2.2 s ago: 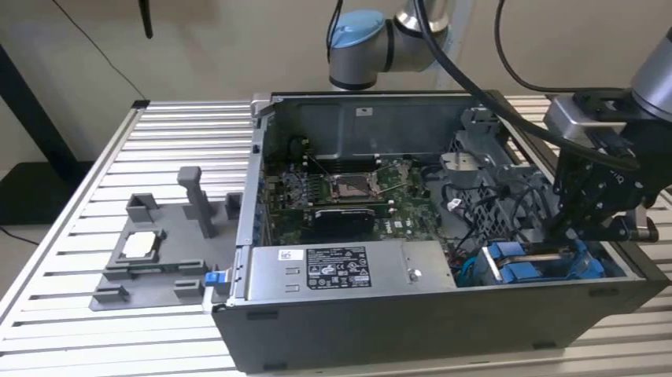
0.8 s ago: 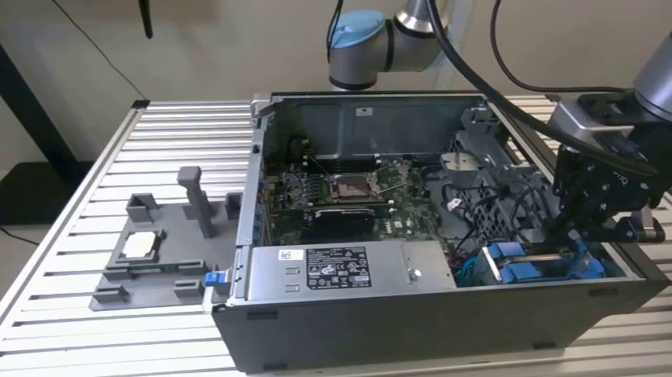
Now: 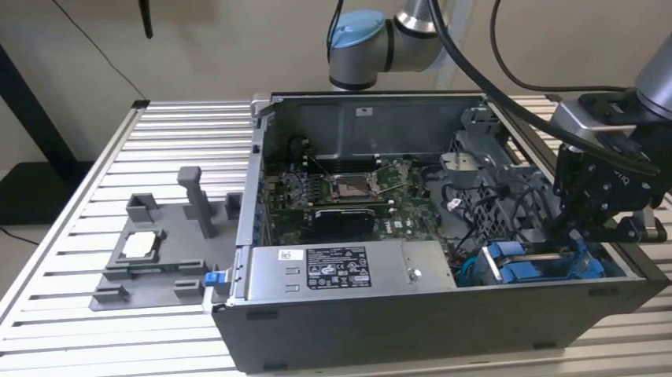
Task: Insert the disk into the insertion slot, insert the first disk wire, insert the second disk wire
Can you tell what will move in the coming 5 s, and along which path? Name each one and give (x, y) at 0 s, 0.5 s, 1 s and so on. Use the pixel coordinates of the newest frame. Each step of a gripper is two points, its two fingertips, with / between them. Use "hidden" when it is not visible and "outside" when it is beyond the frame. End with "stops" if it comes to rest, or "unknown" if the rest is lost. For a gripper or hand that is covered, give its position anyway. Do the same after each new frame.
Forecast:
gripper: (555, 236)/(559, 242) (555, 236)/(559, 242) (554, 235)/(558, 241) (552, 237)/(556, 244) (551, 239)/(555, 245) (549, 236)/(556, 248) (553, 226)/(564, 243) (559, 218)/(571, 236) (565, 213)/(576, 230) (565, 212)/(577, 229) (560, 209)/(572, 226)

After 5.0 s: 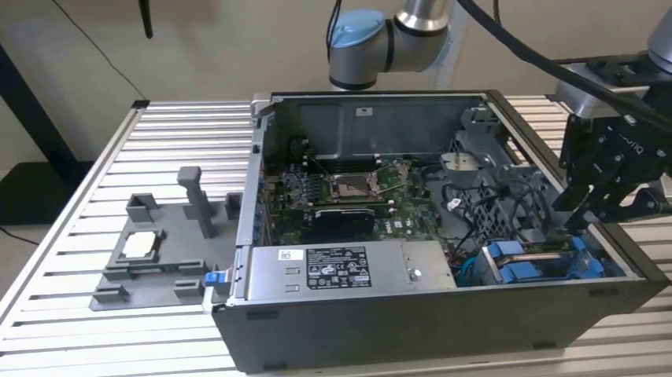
gripper: (560, 209)/(572, 226) (553, 202)/(564, 219) (551, 201)/(562, 217) (549, 196)/(560, 213) (540, 195)/(550, 212) (535, 194)/(545, 211) (528, 194)/(538, 210) (523, 192)/(533, 208) (523, 189)/(533, 205) (519, 186)/(528, 203) (512, 184)/(521, 200)

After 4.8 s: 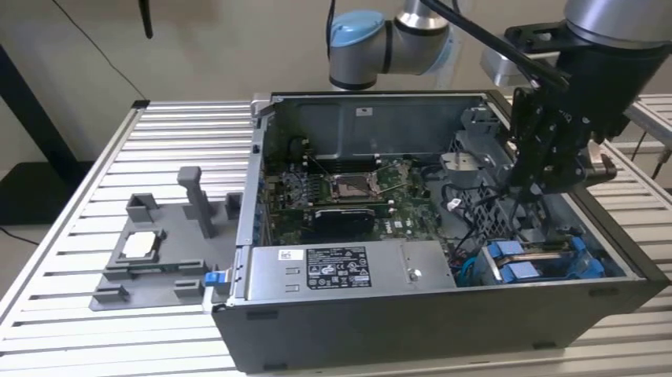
gripper: (515, 185)/(524, 201) (507, 182)/(516, 198) (499, 181)/(508, 196) (495, 182)/(504, 196) (493, 182)/(502, 196) (492, 185)/(503, 199) (492, 187)/(503, 200) (492, 187)/(503, 200) (494, 189)/(501, 198) stops

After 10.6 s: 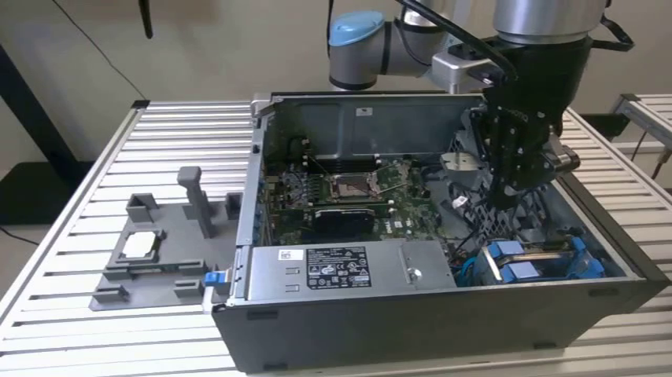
black disk power cable with white tag: (479, 204) (482, 206) (485, 209) (488, 210) (490, 211) (492, 212) (494, 212) stops
gripper: (497, 202)/(500, 205) (502, 210)/(505, 213) (507, 218)/(511, 221) (512, 223)/(516, 226) (516, 226)/(519, 229) (522, 225)/(526, 229) (522, 225)/(526, 228) (522, 225)/(526, 228) (523, 225)/(527, 229) (529, 223)/(533, 227) (533, 221)/(536, 225)

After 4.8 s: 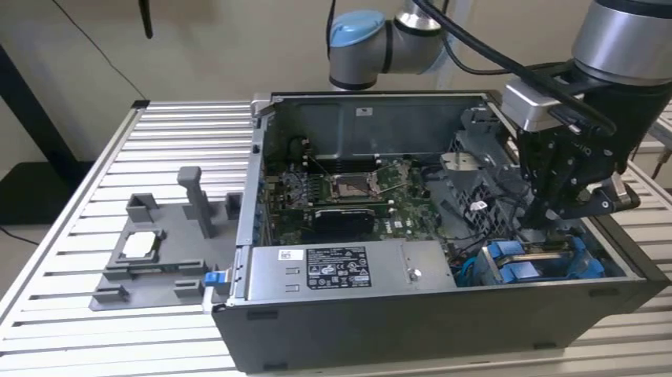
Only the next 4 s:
gripper: (533, 222)/(536, 225) (530, 221)/(534, 224) (526, 224)/(529, 228) (524, 228)/(527, 232) (523, 232)/(525, 236) (523, 234)/(526, 238) (527, 235)/(529, 239) stops

